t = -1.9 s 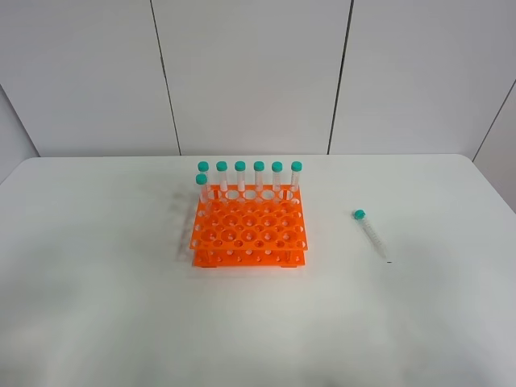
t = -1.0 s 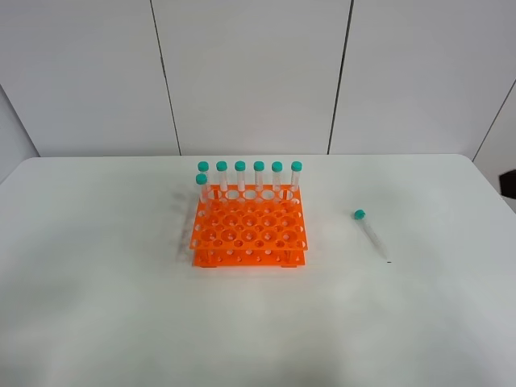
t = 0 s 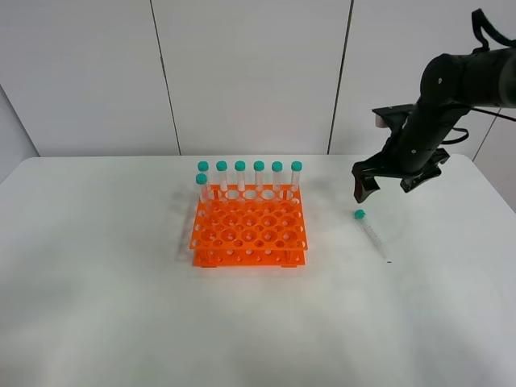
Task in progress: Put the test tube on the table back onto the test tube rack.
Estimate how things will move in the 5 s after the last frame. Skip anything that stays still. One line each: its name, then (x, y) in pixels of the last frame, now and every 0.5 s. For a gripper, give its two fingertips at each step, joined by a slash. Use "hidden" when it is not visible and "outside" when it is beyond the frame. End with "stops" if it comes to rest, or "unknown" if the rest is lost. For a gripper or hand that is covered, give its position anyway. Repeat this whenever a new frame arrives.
clear test tube with green cap: (372, 234) (372, 234) (372, 234) (372, 234) (372, 234) (372, 234) (373, 233) (380, 180) (427, 174) (327, 165) (288, 187)
right gripper: (360, 202)/(406, 191) (371, 210)/(416, 199) (368, 220)/(412, 209) (360, 232)/(401, 223) (356, 234)/(396, 226) (355, 243)/(395, 234) (368, 246)/(385, 242) (379, 199)/(390, 196) (422, 192)/(434, 187) (330, 197)/(327, 178) (290, 213)/(296, 198)

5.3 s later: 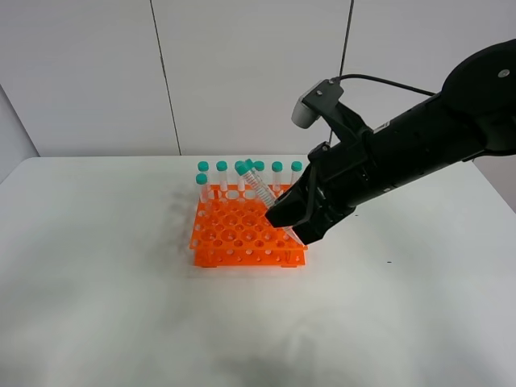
clear test tube with green cap: (271, 202) (270, 201) (269, 198) (265, 194) (260, 193) stops
left gripper: outside outside (135, 121)/(104, 143) (237, 131)/(212, 151) (256, 145)/(230, 163) (256, 147)/(233, 163) (254, 148)/(240, 160) (251, 150)/(244, 156) stops
right gripper: (272, 223)/(284, 212) (270, 221)/(282, 210) (268, 218)/(280, 208) (264, 215)/(277, 205) (259, 214)/(272, 204) (257, 213)/(271, 202) (257, 212)/(271, 202) (257, 212)/(271, 202) (246, 217)/(280, 206) (282, 190)/(329, 177) (367, 164)/(421, 151)

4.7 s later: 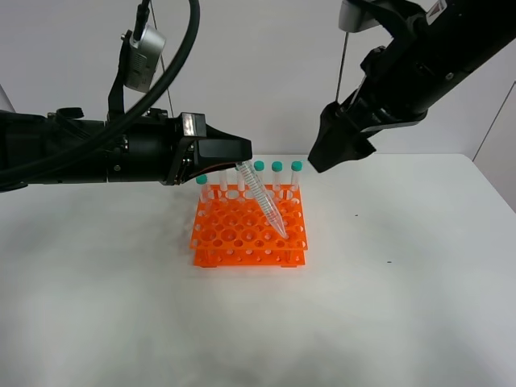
clear test tube with green cap: (260, 194) (260, 194) (260, 194) (260, 194) (260, 194) (260, 191) (256, 176) (244, 144) (193, 148) (189, 146) (229, 155)
left gripper: (251, 150)/(244, 156) (251, 150)/(244, 156) (251, 150)/(244, 156) (251, 150)/(244, 156) (251, 150)/(244, 156) (250, 147)/(243, 153) (245, 130)/(238, 137) (228, 91)/(221, 100) (190, 110)/(185, 110) (194, 143)/(191, 118) (244, 155)/(238, 129)
right gripper: (314, 168)/(360, 154) (408, 161)/(468, 149) (436, 183)/(503, 175) (483, 307)/(514, 305) outside outside outside outside outside outside outside

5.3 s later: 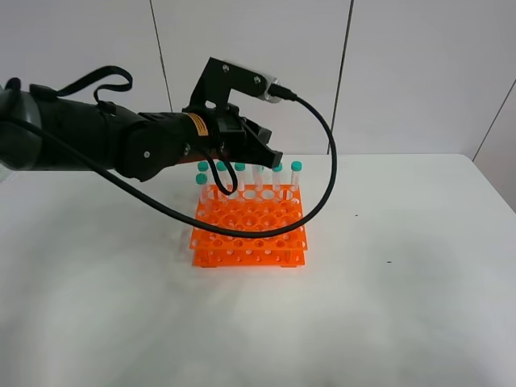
clear test tube with green cap: (257, 162) (235, 172) (222, 177) (219, 178) (219, 182) (220, 190) (221, 198) stops
left gripper: (279, 159)/(269, 135) (257, 168)/(247, 148) (242, 171)/(232, 152) (237, 171)/(228, 153) (236, 175)/(227, 158) (237, 187)/(228, 168) (238, 195)/(229, 177) (239, 198)/(230, 179) (239, 193)/(231, 174) (235, 164)/(230, 145) (209, 140)/(194, 124)

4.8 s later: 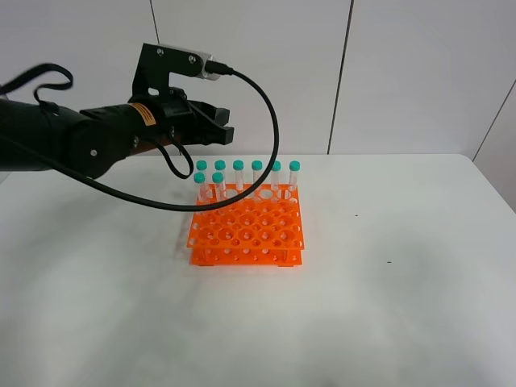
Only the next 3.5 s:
left gripper: (231, 135)/(227, 116) (185, 146)/(158, 133) (121, 161)/(80, 155) (67, 200)/(20, 199) (18, 273)/(1, 271) outside outside outside

